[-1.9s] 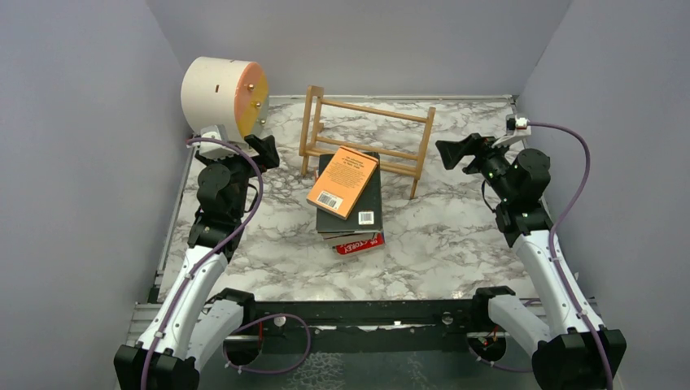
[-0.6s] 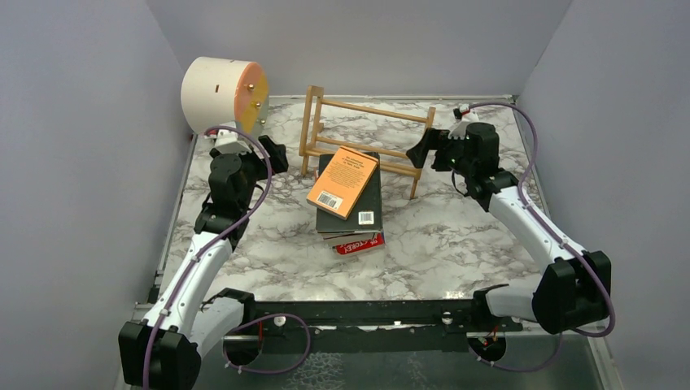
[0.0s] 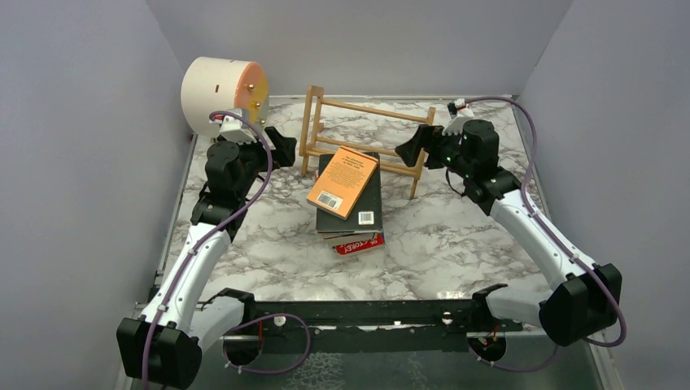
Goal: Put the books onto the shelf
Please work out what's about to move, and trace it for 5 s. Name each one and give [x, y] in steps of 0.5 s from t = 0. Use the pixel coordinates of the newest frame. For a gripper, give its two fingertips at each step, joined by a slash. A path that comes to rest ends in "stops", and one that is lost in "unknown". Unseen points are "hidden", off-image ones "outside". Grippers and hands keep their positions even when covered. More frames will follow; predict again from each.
wooden book rack: [367, 140] [367, 140] [368, 138] [369, 135] [373, 125] [392, 115] [413, 113] [429, 117] [438, 118] stops
robot's left gripper: [265, 141]/[294, 138] [265, 143]/[294, 140] [266, 143]/[295, 140] [266, 143]/[295, 140] [267, 144]/[296, 141] [266, 145]/[295, 141] [270, 149]/[298, 145] [274, 136]/[302, 132] [282, 135]/[311, 132] [280, 136]/[310, 133] [277, 141]/[308, 137]
robot's right gripper: [399, 148]/[423, 147] [407, 157]/[432, 160] [420, 156]/[427, 157] [424, 147]/[427, 148] [431, 128]/[433, 128] [448, 116]/[449, 116] [468, 120]/[469, 120] [488, 123]/[489, 123] [495, 123]/[497, 123] [499, 117]/[515, 119] [483, 107]/[503, 109]

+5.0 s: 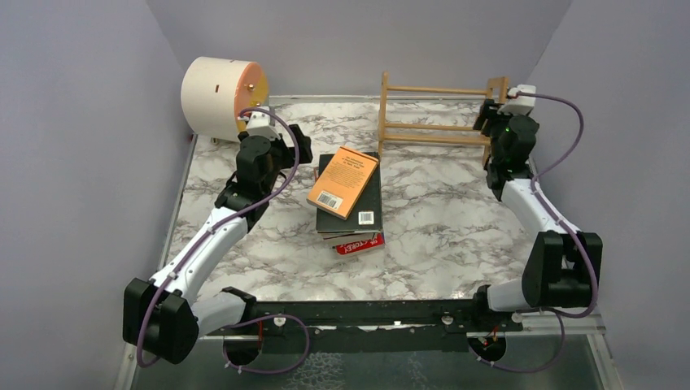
orange paperback book: [343, 182] [343, 182] [343, 182] [344, 182] [346, 183] [348, 183] [351, 184] [358, 184] [362, 183] [367, 183] [375, 185]
robot's left gripper: [277, 141]/[308, 137] [274, 141]/[305, 137] [282, 146]/[312, 145] [293, 156]/[322, 156] [313, 172]/[341, 174] [326, 181]/[353, 184] [331, 183]/[358, 187] [338, 184]/[365, 189] [345, 177]/[372, 182] [351, 175]/[377, 179] [359, 177]/[385, 181]
robot's right gripper: [484, 107]/[504, 109] [429, 124]/[448, 124] [396, 159]/[416, 154] [392, 164]/[408, 159] [385, 176]/[400, 170] [385, 175]/[401, 171] [384, 182]/[400, 180] [383, 194]/[396, 195] [382, 187]/[392, 188] [382, 189]/[389, 192] [383, 189]/[387, 192]

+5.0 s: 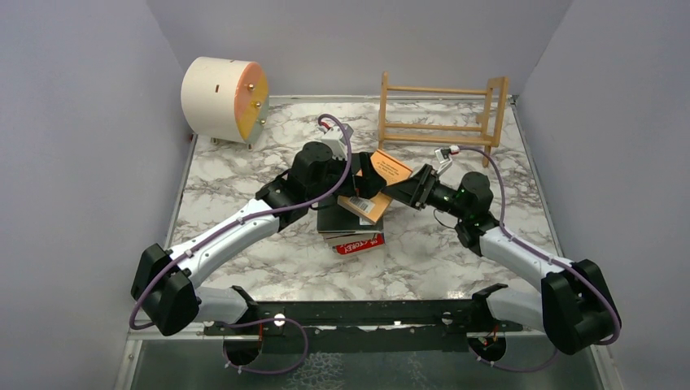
orange paperback book: [375, 185] [378, 186] [385, 180] [414, 112] [430, 70] [423, 75] [411, 84] [400, 93] [392, 99] stops
robot's left gripper: [359, 177]/[385, 181] [363, 177]/[389, 182] [351, 160]/[381, 164] [307, 146]/[341, 147] [316, 155]/[349, 157] stops
robot's right gripper: [383, 189]/[387, 192] [384, 189]/[385, 191] [390, 183]/[390, 184] [422, 99]/[425, 100] [429, 79]/[432, 80] [415, 78]/[418, 79] [405, 87]/[408, 87] [396, 98]/[400, 98] [391, 103]/[394, 103] [389, 103]/[392, 103] [387, 109]/[396, 110]

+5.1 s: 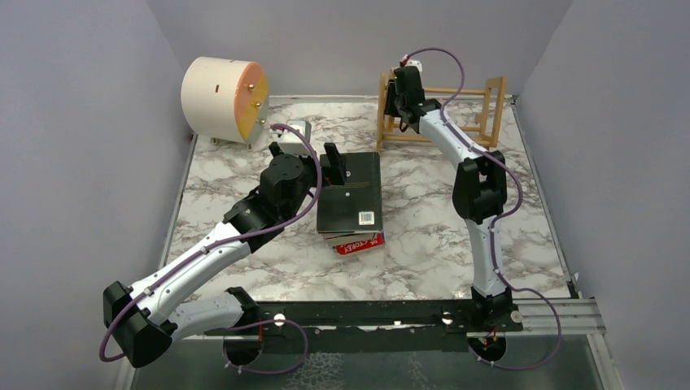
robot's left gripper: [311, 154]/[344, 155] [310, 155]/[344, 156] [310, 155]/[344, 156] [310, 155]/[343, 156] [309, 155]/[343, 156] [310, 155]/[344, 156] [309, 153]/[343, 154] [302, 153]/[336, 151] [312, 167]/[344, 165] [317, 176]/[348, 175] [322, 177]/[352, 176]
robot's right gripper: [387, 107]/[396, 108] [390, 104]/[399, 105] [394, 99]/[405, 100] [396, 92]/[415, 96] [401, 99]/[421, 103] [393, 105]/[412, 107] [394, 109]/[413, 111] [410, 116]/[428, 118] [400, 156]/[415, 155] [391, 174]/[403, 173] [390, 177]/[402, 175]

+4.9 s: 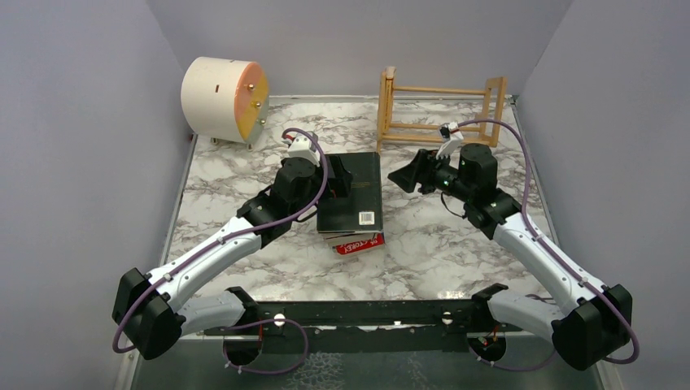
black hardcover book: [349, 193] [353, 194] [355, 195] [361, 197] [367, 200] [373, 200] [378, 196] [394, 158] [419, 113] [426, 90] [414, 82]
robot's left gripper: [321, 177]/[351, 176] [326, 176]/[355, 175] [331, 176]/[360, 175] [339, 179]/[367, 178] [350, 178]/[379, 179] [357, 176]/[386, 177] [359, 170]/[388, 172] [313, 147]/[347, 146] [309, 160]/[343, 159] [313, 163]/[346, 163] [315, 163]/[348, 162]
robot's right gripper: [390, 175]/[403, 173] [386, 183]/[397, 182] [383, 197]/[393, 197] [381, 203]/[389, 204] [381, 208]/[386, 210] [382, 210]/[385, 212] [386, 207]/[387, 208] [402, 170]/[404, 170] [420, 127]/[422, 127] [426, 99]/[430, 99] [413, 88]/[416, 88]

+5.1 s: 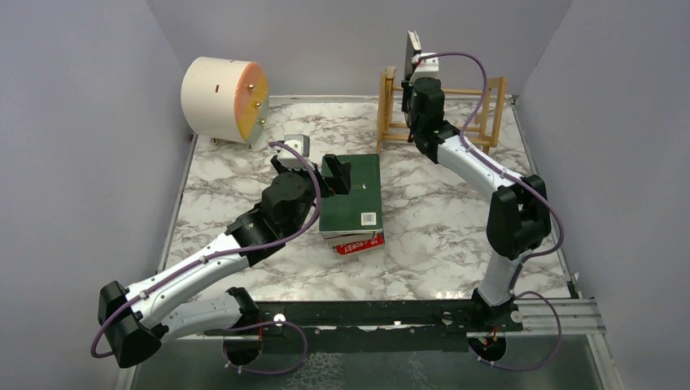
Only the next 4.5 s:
black hardcover book: [411, 81] [401, 84] [396, 94] stops
robot's left gripper: [315, 162]/[348, 162] [313, 162]/[347, 162] [312, 162]/[346, 162] [311, 162]/[345, 161] [310, 162]/[344, 162] [310, 164]/[344, 163] [311, 167]/[344, 166] [315, 172]/[347, 171] [322, 178]/[353, 178] [326, 179]/[356, 179]
robot's right gripper: [410, 87]/[413, 87] [400, 89]/[403, 89] [394, 99]/[397, 99] [391, 100]/[394, 100] [390, 101]/[394, 101] [391, 95]/[397, 95] [394, 96]/[410, 97] [388, 149]/[402, 149] [382, 180]/[393, 180] [379, 193]/[388, 192]

